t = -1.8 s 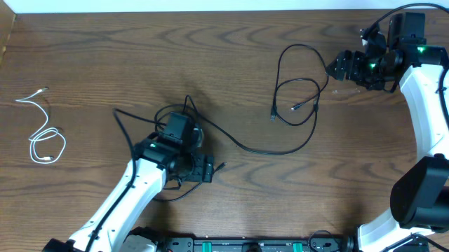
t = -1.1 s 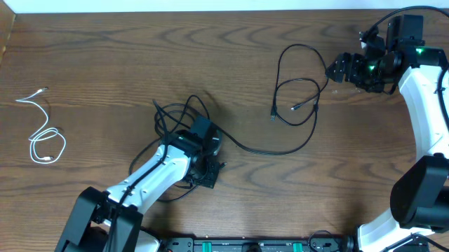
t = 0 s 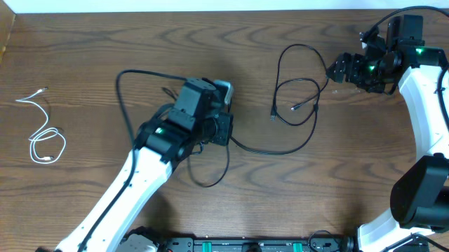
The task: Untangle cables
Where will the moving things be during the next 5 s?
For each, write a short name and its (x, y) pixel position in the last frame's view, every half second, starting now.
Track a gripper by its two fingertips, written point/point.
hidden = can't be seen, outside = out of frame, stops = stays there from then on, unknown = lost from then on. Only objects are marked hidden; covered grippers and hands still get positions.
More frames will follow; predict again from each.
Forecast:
long black cable: (224, 134) (207, 130) (196, 131) (195, 136) (195, 135) (201, 135) (208, 135) (210, 135) (211, 135) (217, 132) (223, 129)
robot's left gripper: (230, 121)/(231, 121) (194, 77)/(196, 77) (160, 93)/(161, 92) (163, 111)/(180, 107) (160, 118)/(182, 112) (188, 127)/(208, 122) (199, 130)/(220, 127) (203, 128)/(218, 127) (200, 121)/(202, 121) (218, 108)/(233, 112) (228, 131)/(246, 138)

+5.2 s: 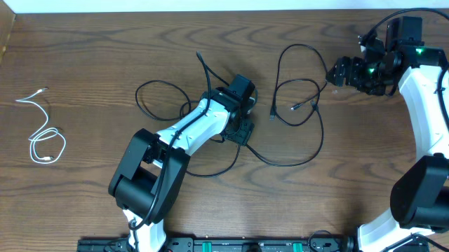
long black cable: (225, 128) (225, 128) (219, 123) (198, 111) (194, 111) (196, 104) (198, 102) (198, 106) stops
short black cable: (299, 86) (299, 86) (298, 86) (291, 87) stops
robot's left gripper: (227, 131)/(246, 139) (226, 133)/(243, 140) (213, 124)/(226, 130) (188, 117)/(189, 117) (191, 101)/(192, 101) (176, 38)/(178, 37) (170, 74)/(173, 74) (121, 66)/(125, 64) (125, 77)/(141, 70) (186, 109)/(207, 109) (197, 134)/(219, 128)
robot's right gripper: (327, 77)/(353, 84) (327, 77)/(353, 84) (327, 78)/(353, 85) (311, 83)/(337, 88) (309, 82)/(336, 87) (307, 83)/(335, 88) (302, 87)/(330, 91) stops

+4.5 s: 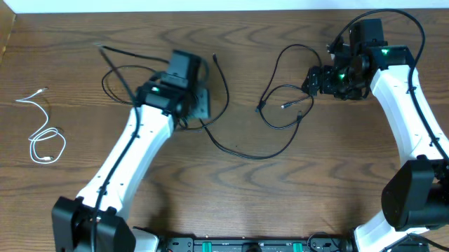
long black cable: (198, 106) (198, 106) (198, 106) (197, 107) (196, 109) (196, 109) (196, 109) (196, 108) (195, 106) (188, 103) (176, 105)
short black cable: (288, 88) (288, 88) (288, 88) (288, 88) (288, 88) (288, 88) (288, 88) (288, 88) (286, 87) (279, 84) (269, 79)
robot's left gripper: (186, 109)/(207, 109) (197, 134)/(219, 128) (216, 143)/(236, 138) (230, 149)/(251, 144) (227, 152)/(248, 150) (228, 143)/(246, 154) (227, 152)/(241, 166) (227, 154)/(240, 169) (231, 155)/(233, 157) (233, 138)/(234, 139) (225, 124)/(227, 125)

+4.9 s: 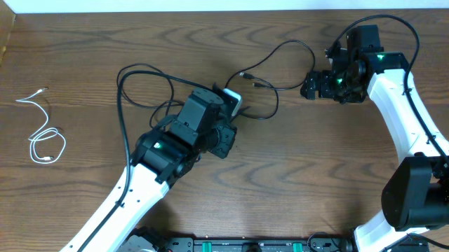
long black cable: (178, 105) (166, 106) (162, 106) (159, 106) (164, 108) stops
robot's left gripper: (228, 126)/(230, 127) (202, 101)/(204, 101) (145, 79)/(146, 79) (126, 114)/(128, 113) (113, 118)/(131, 107) (106, 92)/(127, 83) (119, 95)/(137, 89) (141, 69)/(162, 69) (174, 95)/(193, 96) (179, 111)/(196, 112) (188, 107)/(205, 108)

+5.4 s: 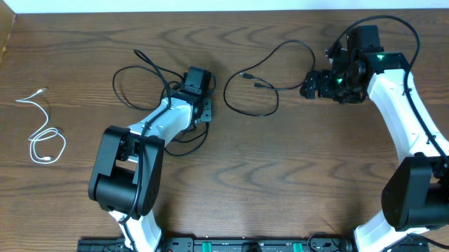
long black cable: (164, 110) (163, 111) (157, 100) (144, 71) (126, 46) (91, 38) (56, 31) (73, 38) (79, 41) (83, 43) (84, 43)
robot's left gripper: (187, 112)/(204, 111) (189, 112)/(202, 111) (197, 111)/(198, 111) (187, 76)/(188, 76) (124, 14)/(125, 13) outside outside (54, 36)/(80, 22) (59, 34)/(87, 19) (35, 2)/outside (38, 50)/(64, 29)

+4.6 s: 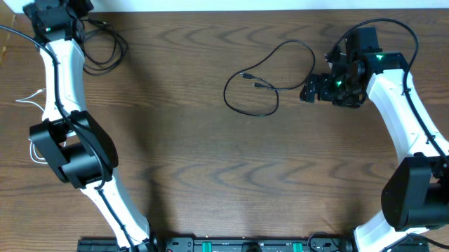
white cable: (42, 129) (42, 129) (42, 129) (42, 129) (42, 129) (43, 134) (45, 141) (51, 149) (53, 147) (56, 143) (56, 143)
robot's left gripper: (41, 9)/outside (30, 50)/(48, 33) (30, 88)/(34, 83) (13, 107)/(23, 91) (27, 107)/(31, 101) (12, 98)/(12, 97) (22, 136)/(22, 135) (38, 171)/(51, 146) (33, 173)/(47, 143) (46, 154)/(57, 124) (42, 146)/(47, 119)

